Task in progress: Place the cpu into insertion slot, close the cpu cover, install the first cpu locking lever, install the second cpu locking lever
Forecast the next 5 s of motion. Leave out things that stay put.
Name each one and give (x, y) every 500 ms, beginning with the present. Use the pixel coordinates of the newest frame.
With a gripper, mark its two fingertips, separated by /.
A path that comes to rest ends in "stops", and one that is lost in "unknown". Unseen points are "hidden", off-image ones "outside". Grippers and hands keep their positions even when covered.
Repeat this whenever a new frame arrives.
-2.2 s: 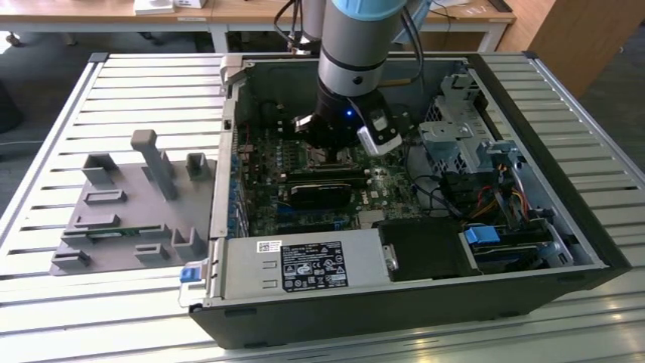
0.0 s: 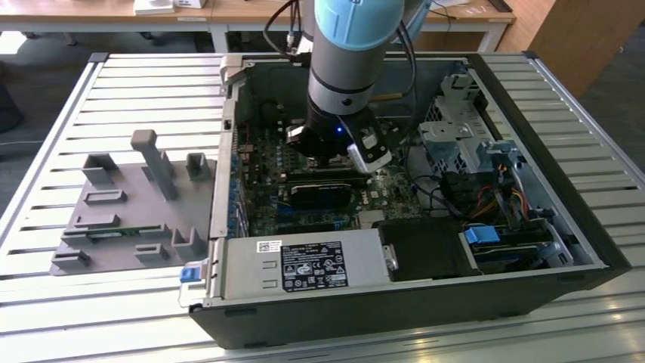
gripper: (323, 170)/(323, 170) (319, 171)/(319, 171) (319, 174)/(318, 174) (319, 174)/(318, 174) (317, 177)/(317, 177) (315, 177)/(314, 177) (314, 175)/(314, 175) (314, 170)/(313, 170) (312, 164)/(312, 164) (312, 160)/(311, 160) (316, 160)/(316, 160)

